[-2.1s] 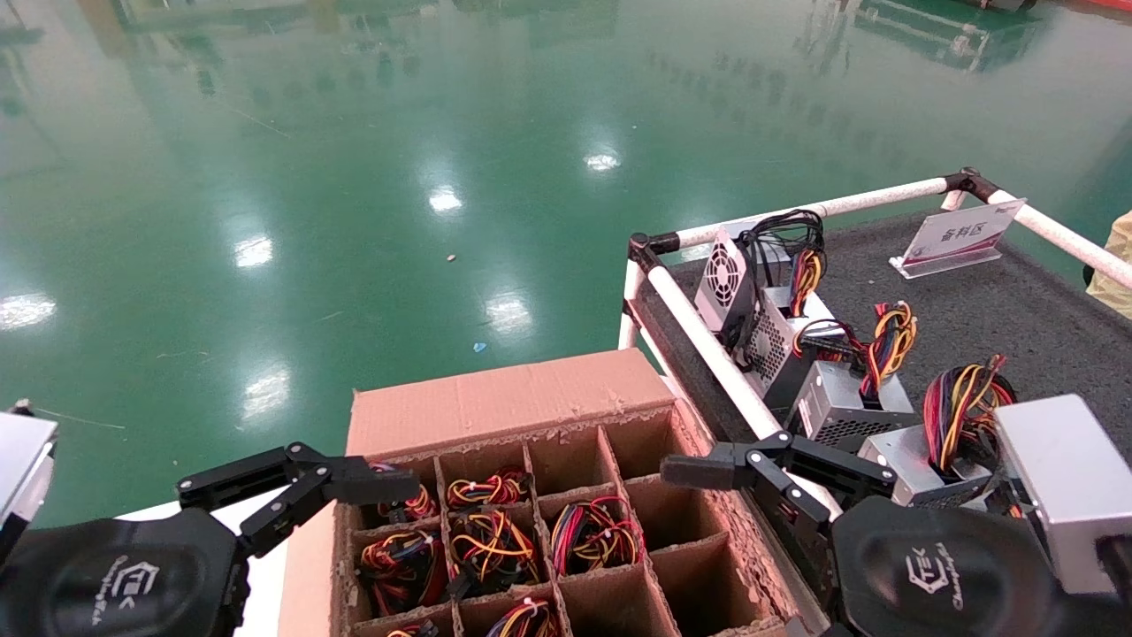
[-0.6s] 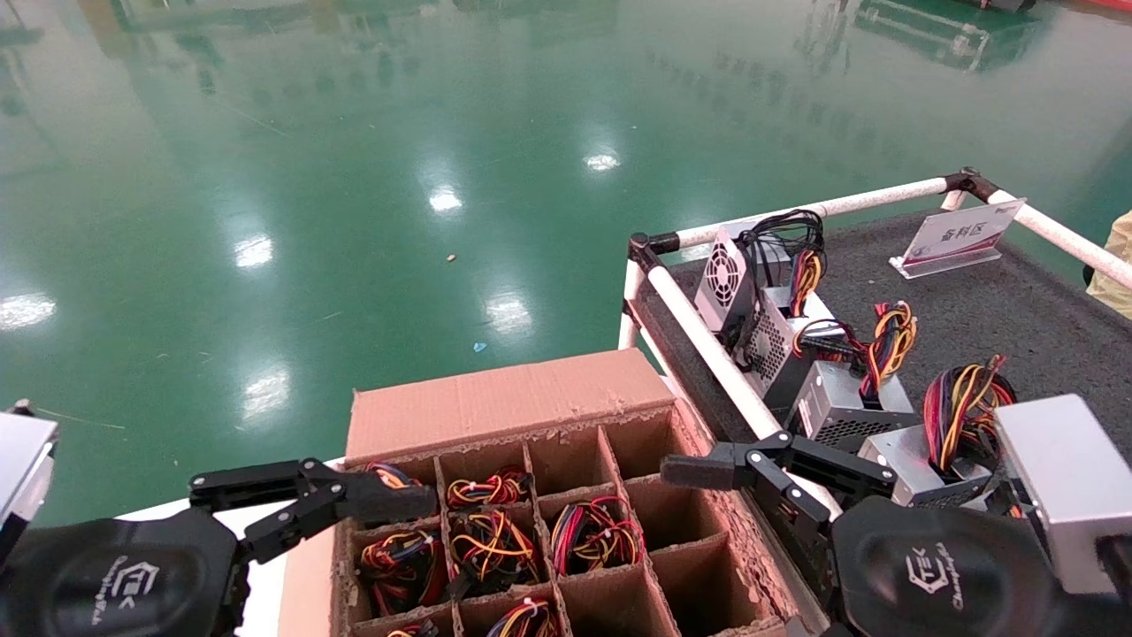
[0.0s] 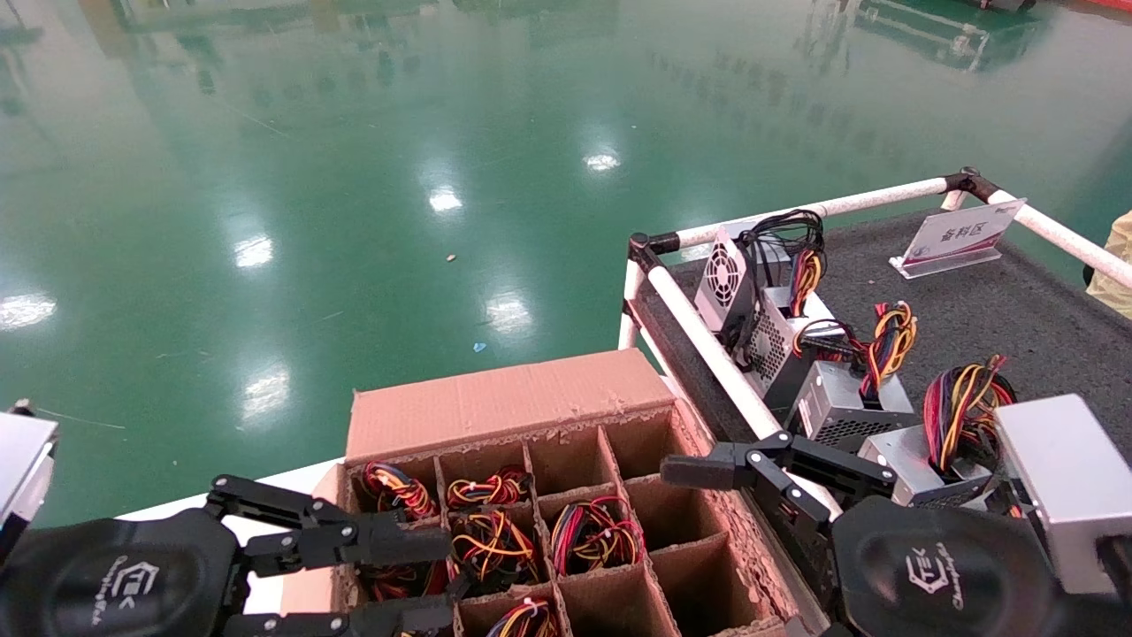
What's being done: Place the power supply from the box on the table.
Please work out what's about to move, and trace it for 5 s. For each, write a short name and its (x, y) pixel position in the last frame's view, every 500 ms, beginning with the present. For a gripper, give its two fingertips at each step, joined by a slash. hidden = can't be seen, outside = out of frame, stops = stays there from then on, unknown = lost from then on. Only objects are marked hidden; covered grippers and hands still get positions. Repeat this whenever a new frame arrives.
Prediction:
grey power supply with coloured cables: (591, 549) (591, 549) (591, 549) (591, 549) (591, 549) (591, 549) (591, 549) (591, 549) (591, 549) (592, 545) (599, 483)
left gripper: (449, 543)/(451, 610) (449, 568)/(451, 587) (449, 555)/(451, 594) (443, 519)/(445, 628) (427, 491)/(418, 635) (417, 483)/(407, 635) stops
right gripper: (662, 469)/(672, 635) (662, 469)/(672, 635) (635, 490)/(604, 630) (602, 459)/(582, 583) (592, 448)/(583, 564) (566, 436)/(570, 547) (554, 436)/(565, 539) (533, 454)/(552, 547) (527, 473)/(555, 543) (541, 492)/(562, 518) (566, 395)/(581, 413)

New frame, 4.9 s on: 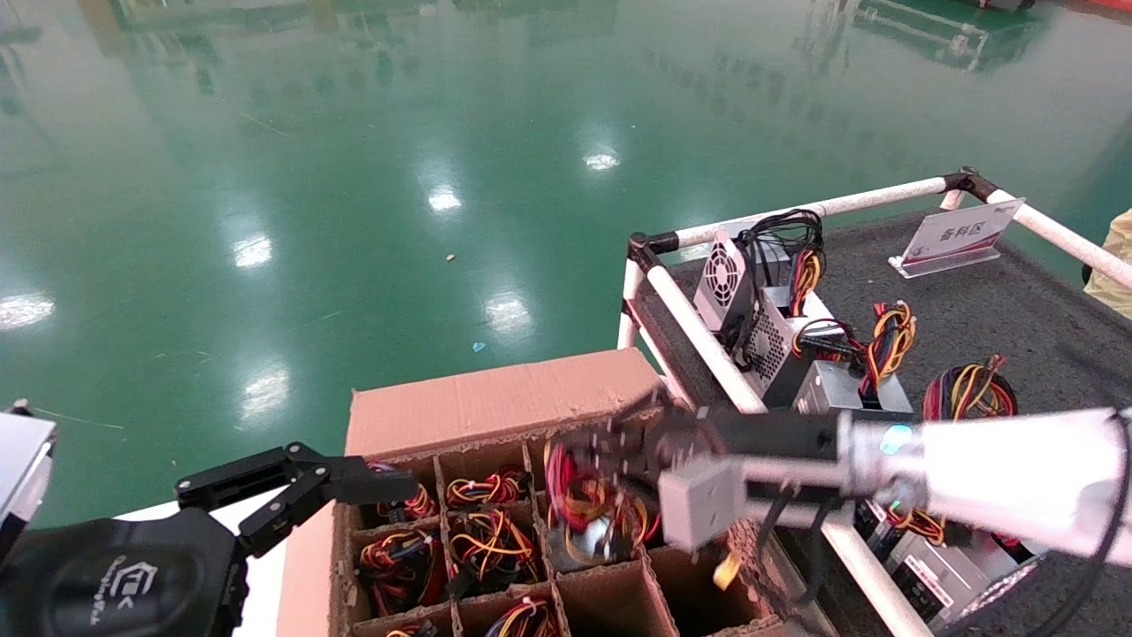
grey power supply with coloured cables: (596, 524) (616, 219) (772, 92) (896, 143) (882, 222) (854, 242) (852, 269) (861, 277) stops
right gripper: (554, 437)/(570, 457) (645, 125)/(658, 133) (820, 0)/(830, 1) (937, 42)/(943, 55) (920, 121)/(925, 137) (885, 152)/(889, 168) (855, 184)/(859, 200) (862, 193)/(865, 210) (894, 167)/(877, 195) (930, 134)/(889, 177) (966, 102)/(900, 158)

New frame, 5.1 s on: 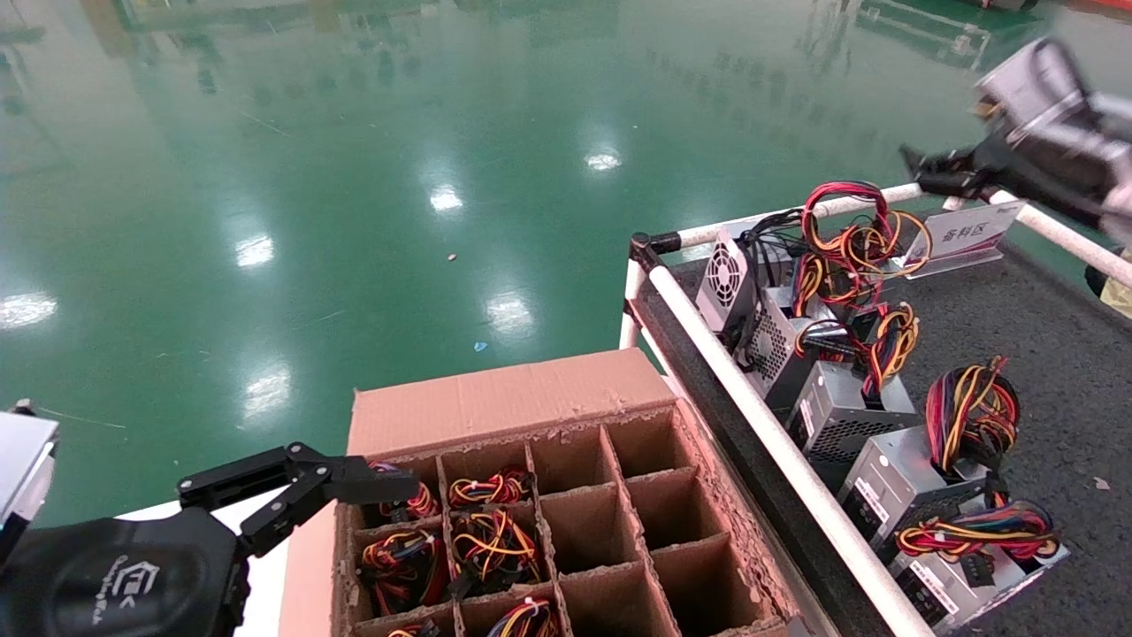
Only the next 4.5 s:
right gripper: (973, 96)/(902, 154) (925, 104)/(851, 169) (878, 112)/(799, 184) (767, 261)/(723, 374) (661, 472)/(671, 635) (654, 494)/(669, 635) (660, 475)/(672, 635) stops

